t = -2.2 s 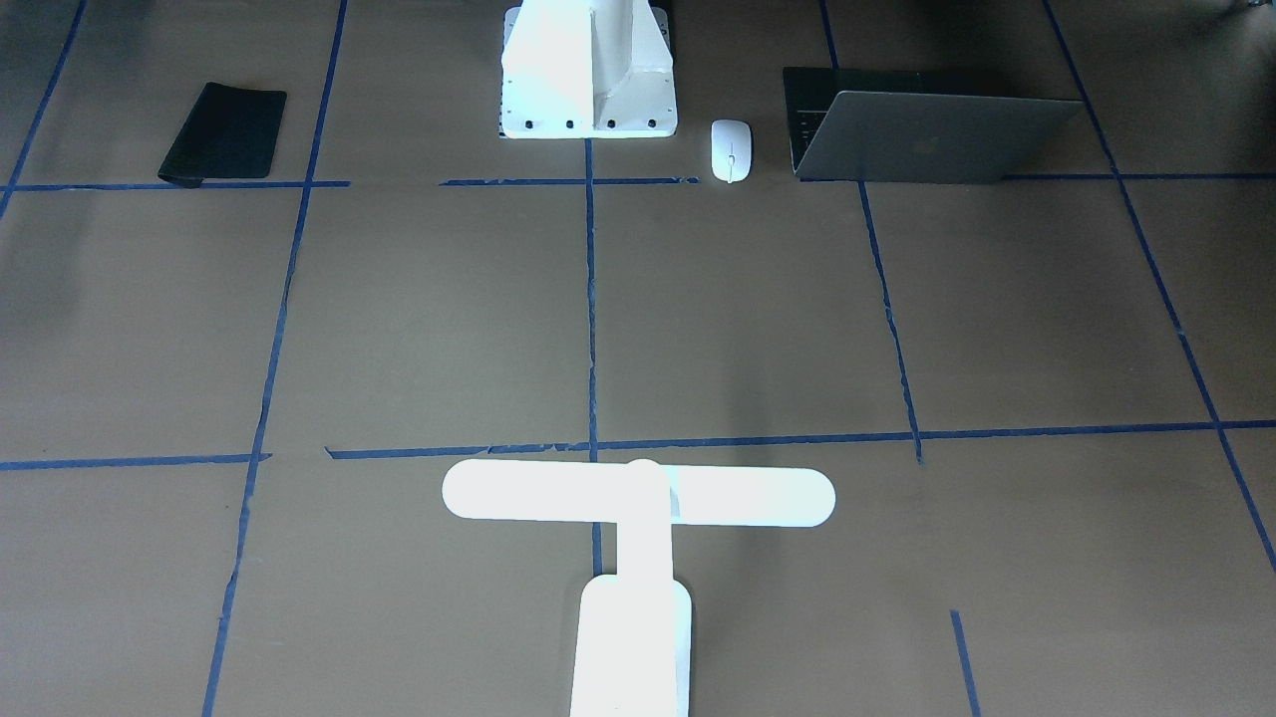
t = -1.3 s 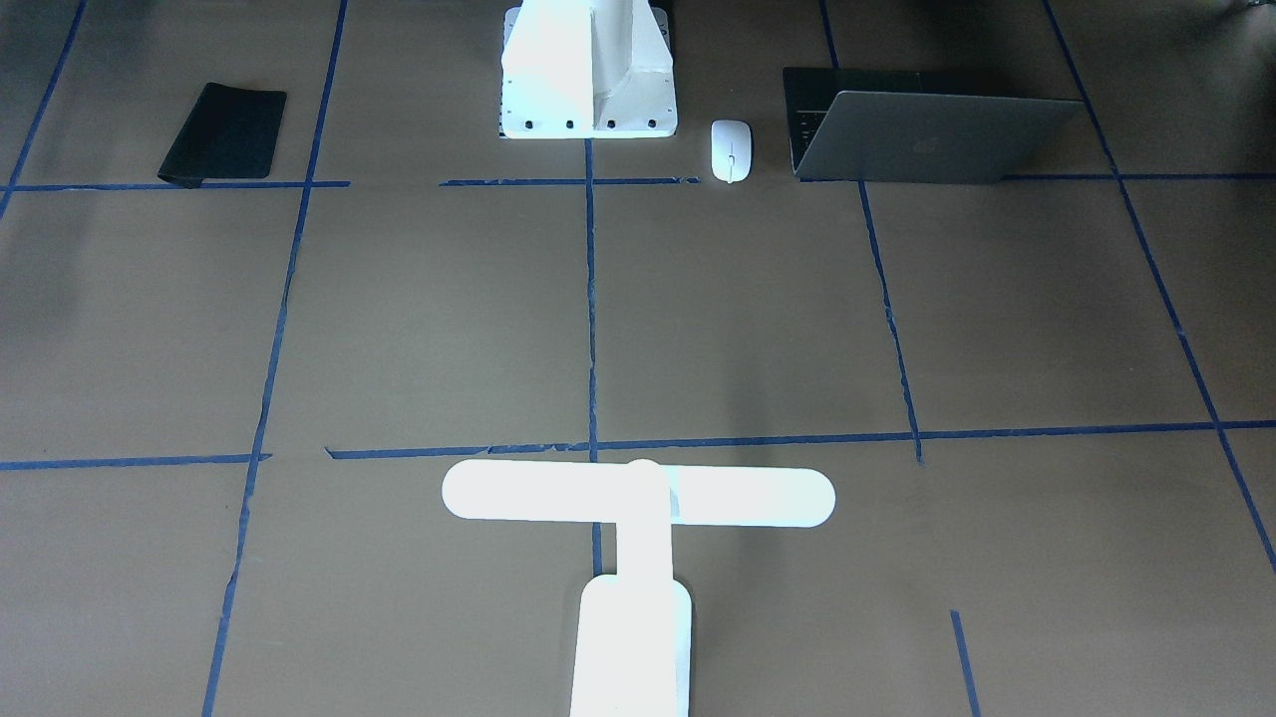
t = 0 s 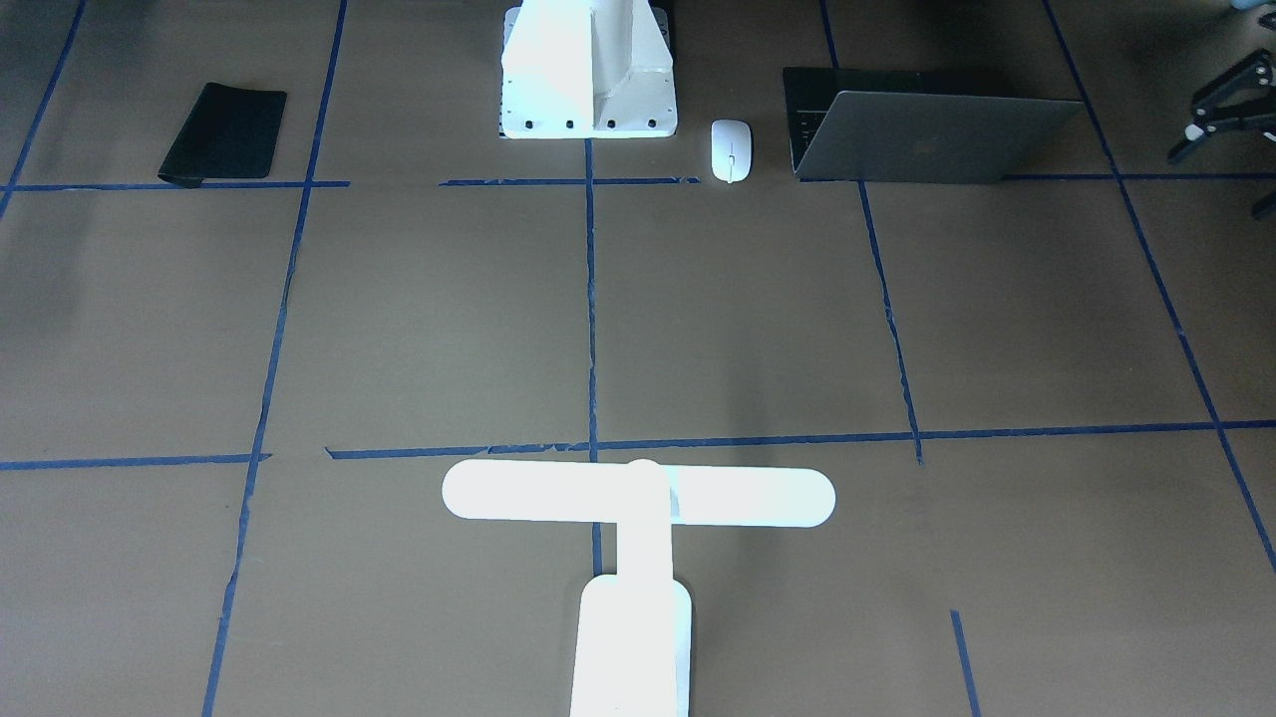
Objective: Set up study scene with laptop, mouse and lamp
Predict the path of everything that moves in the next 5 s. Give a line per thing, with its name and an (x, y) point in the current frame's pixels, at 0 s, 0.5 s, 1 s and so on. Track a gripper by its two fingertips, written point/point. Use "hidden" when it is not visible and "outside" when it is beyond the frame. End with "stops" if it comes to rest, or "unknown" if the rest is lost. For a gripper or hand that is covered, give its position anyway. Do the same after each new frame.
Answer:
grey laptop: (921, 127) (921, 127) (921, 127) (921, 127) (921, 127) (920, 129) (922, 135) (930, 153) (933, 187) (929, 253) (877, 308)
robot's left gripper: (1254, 212)/(1176, 163) (1097, 187)/(1039, 123) (997, 160)/(962, 98) (964, 134)/(938, 72) (954, 131)/(932, 69) (946, 132)/(932, 91) (951, 127)/(950, 123) (964, 130)/(963, 126) (979, 156)/(978, 152) (978, 223)/(976, 220) (910, 287)/(908, 283)

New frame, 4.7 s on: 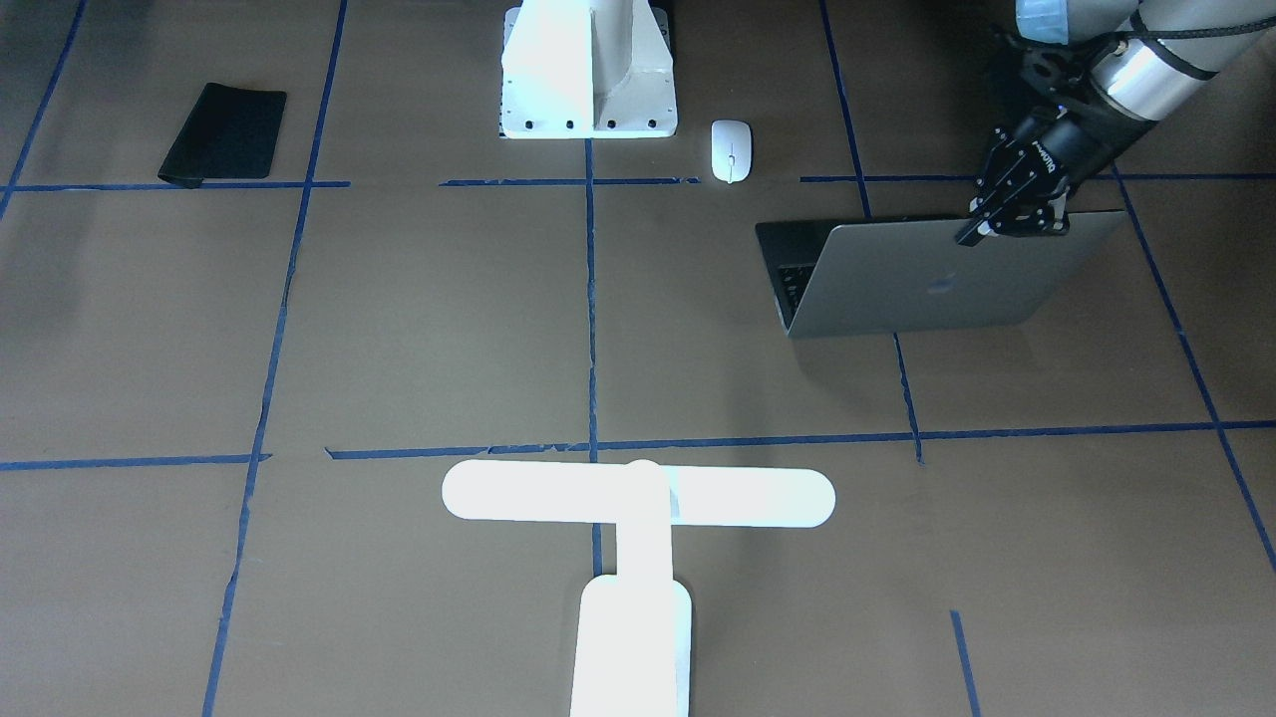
grey laptop: (927, 275) (853, 324) (778, 374) (746, 395) (734, 402) stops
robot's left gripper: (963, 240)/(962, 237) (874, 313)/(873, 308) (777, 367)/(776, 363) (731, 417)/(731, 412) (735, 421)/(734, 413) (750, 403)/(745, 367) (870, 357)/(854, 311) (1011, 341)/(969, 275) (1144, 320)/(1072, 273) (1258, 258)/(1181, 232) outside/(1231, 229)
robot's right gripper: outside outside outside outside outside outside outside outside outside outside (11, 199)/outside

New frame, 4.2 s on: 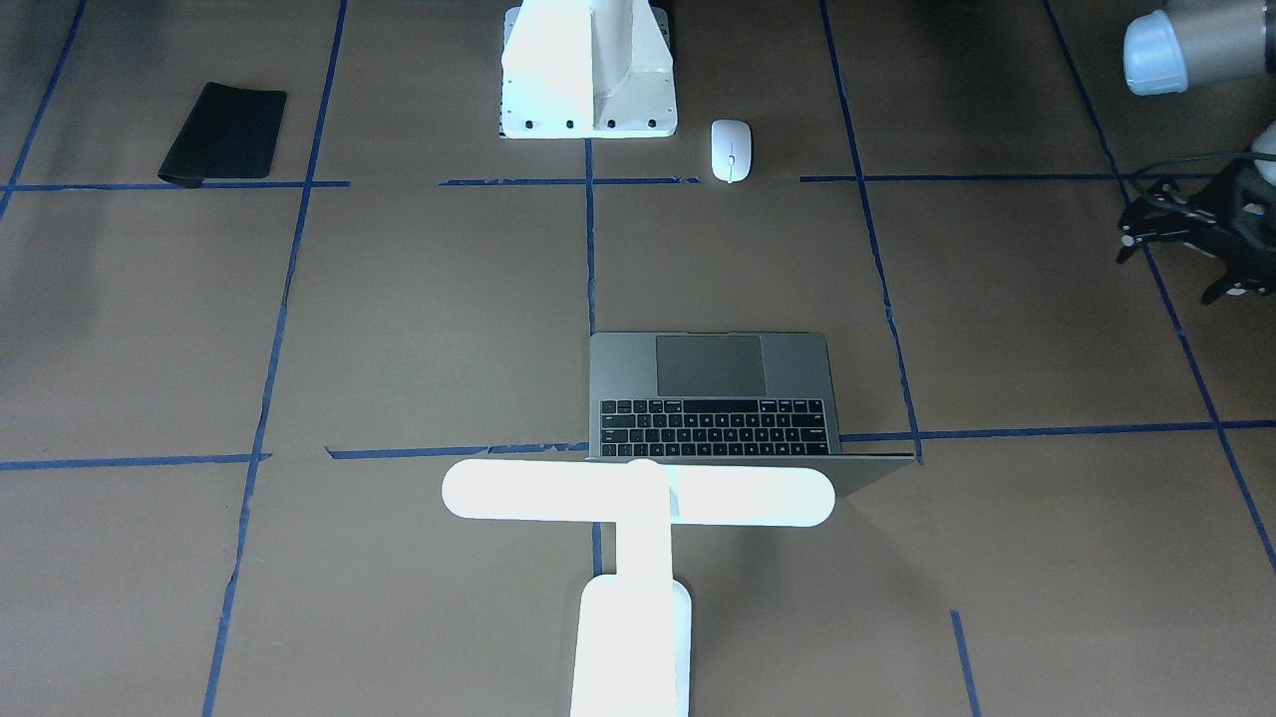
black mouse pad: (225, 133) (225, 133) (225, 133) (225, 133) (225, 133) (225, 133) (224, 133) (223, 133) (229, 136) (253, 155) (314, 206)
robot's left gripper: (1192, 301)/(1114, 262) outside/(1209, 227) outside/(1233, 230) stops
robot's right gripper: outside outside (65, 205)/outside (168, 194)/(106, 200) (195, 168)/(134, 170) (197, 152)/(137, 154) (212, 154)/(158, 155) (204, 158)/(169, 159) (197, 159)/(195, 159) (210, 165)/(209, 165) (241, 201)/(239, 201)

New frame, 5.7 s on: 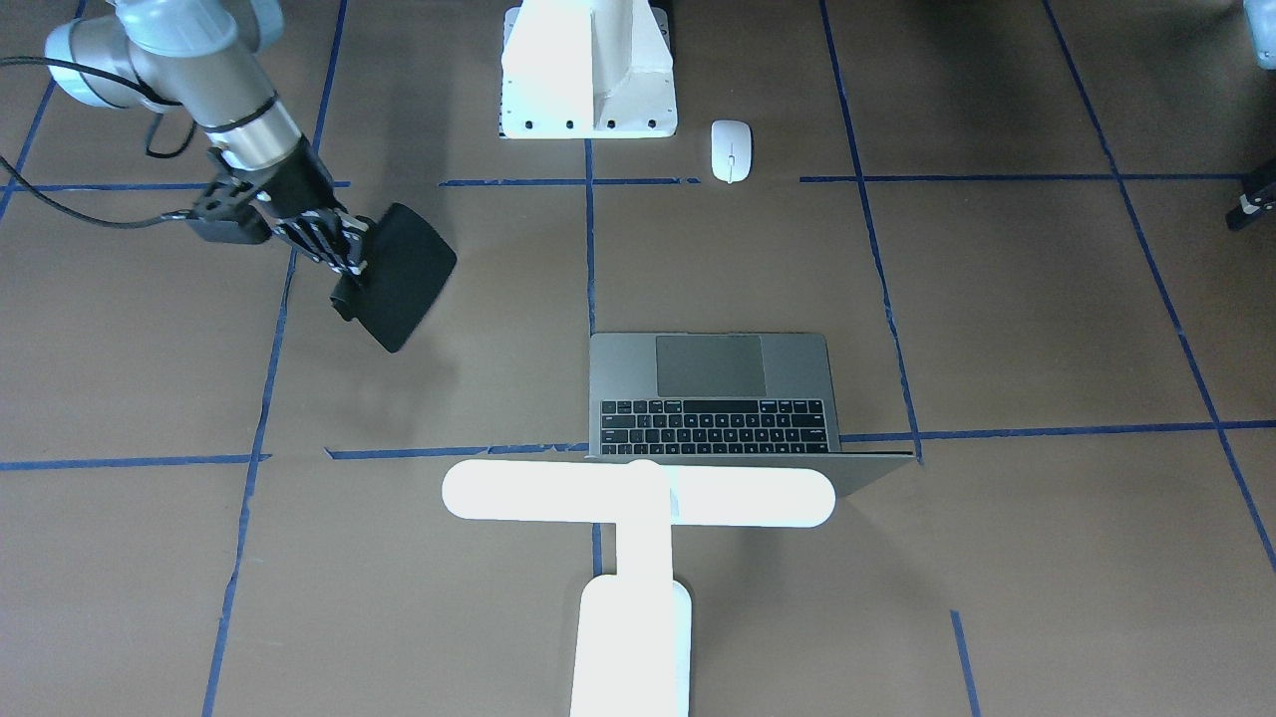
black mouse pad: (395, 275) (473, 343) (520, 391) (508, 398) stops
robot's left gripper: outside/(1232, 223) outside/(1231, 224) outside/(1231, 224) outside/(1231, 223) outside/(1225, 226) (1203, 268)/(1128, 236) (1076, 237)/(1005, 206) (956, 176)/(886, 149) (841, 141)/(777, 123) (769, 129)/(709, 115) (757, 143)/(700, 131)
robot's right gripper: (364, 284)/(362, 284) (456, 373)/(455, 372) (501, 408)/(499, 408) (491, 402)/(467, 401) (441, 359)/(366, 358) (334, 312)/(246, 318) (135, 266)/(35, 284) outside outside stops

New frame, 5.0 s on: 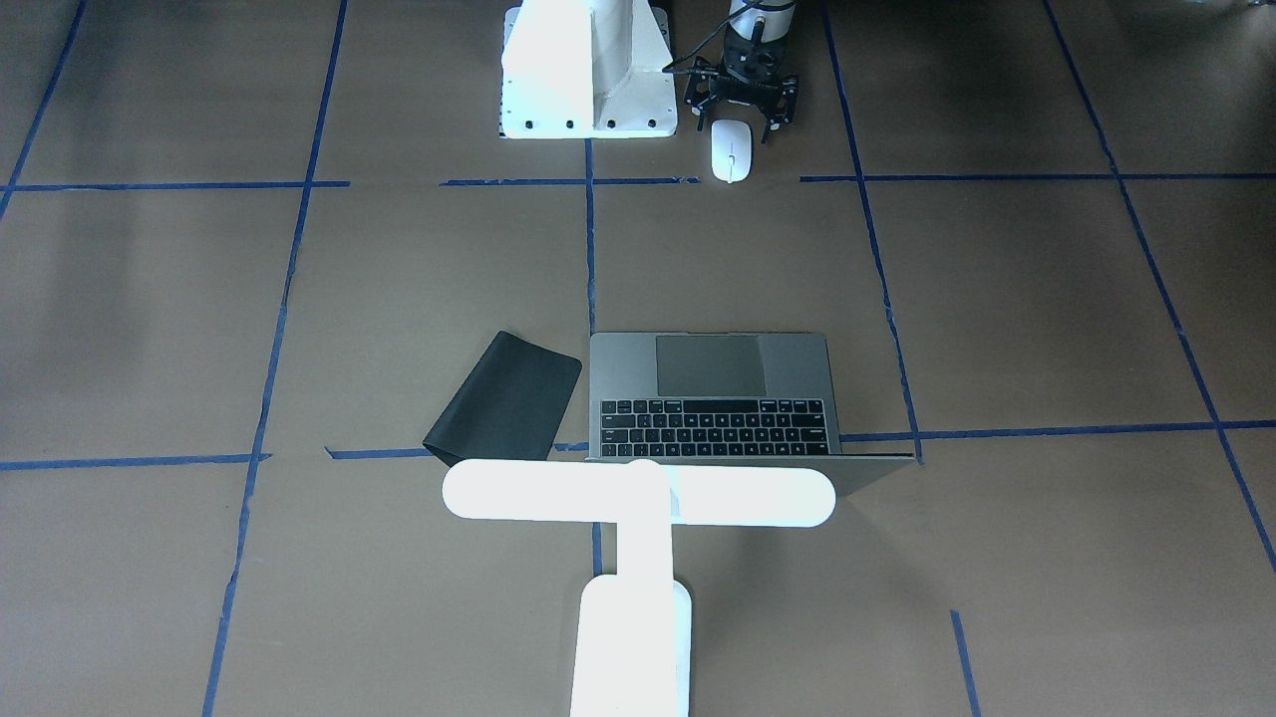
white computer mouse: (732, 149) (732, 149) (732, 149) (729, 146) (724, 141) (720, 135) (679, 150) (624, 188) (541, 274) (459, 361) (473, 392)
robot's left gripper: (757, 143)/(700, 131) (756, 147)/(699, 137) (751, 150)/(695, 141) (754, 152)/(700, 143) (745, 155)/(707, 149) (736, 142)/(697, 134) (711, 149)/(669, 141) (643, 188)/(598, 179) (551, 273)/(503, 266) (485, 359)/(437, 355) (498, 392)/(450, 390)

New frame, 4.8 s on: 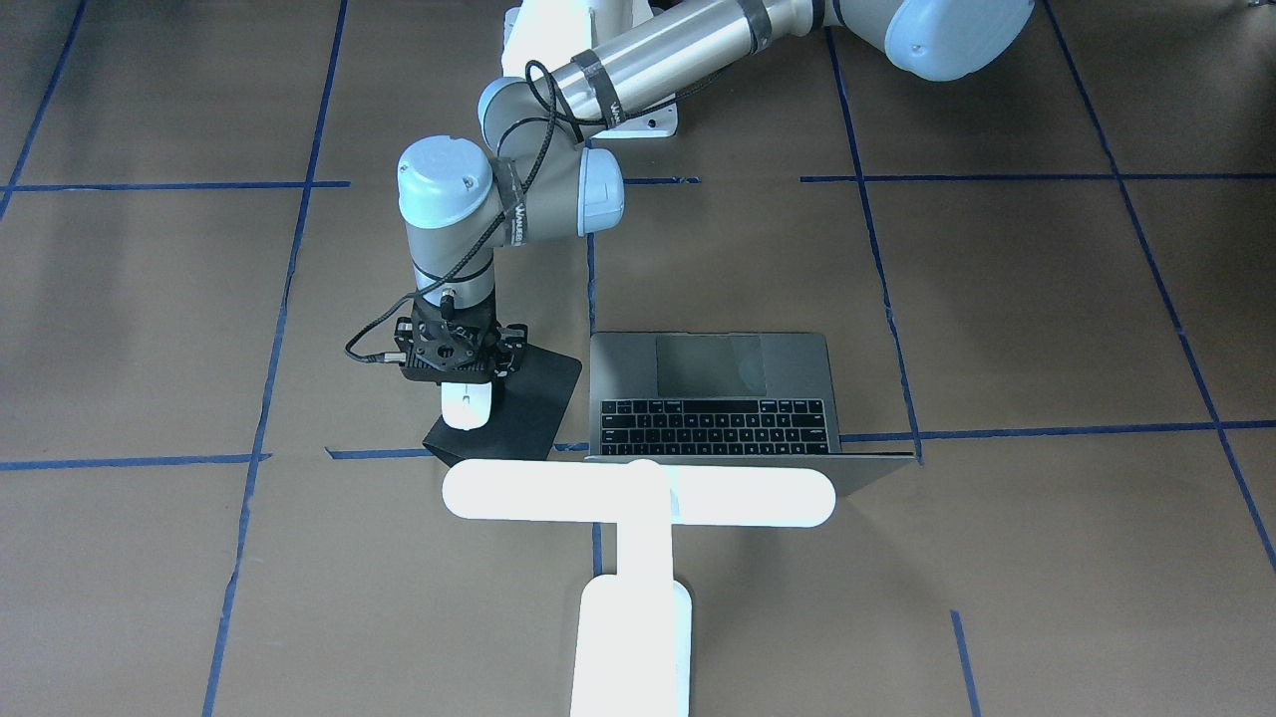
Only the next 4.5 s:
robot's left gripper: (491, 386)/(443, 384) (513, 396)/(448, 393) (512, 384)/(439, 378) (584, 342)/(512, 331) (727, 260)/(656, 241) (902, 247)/(829, 222) (1135, 245)/(1052, 224) outside/(1234, 204) outside outside

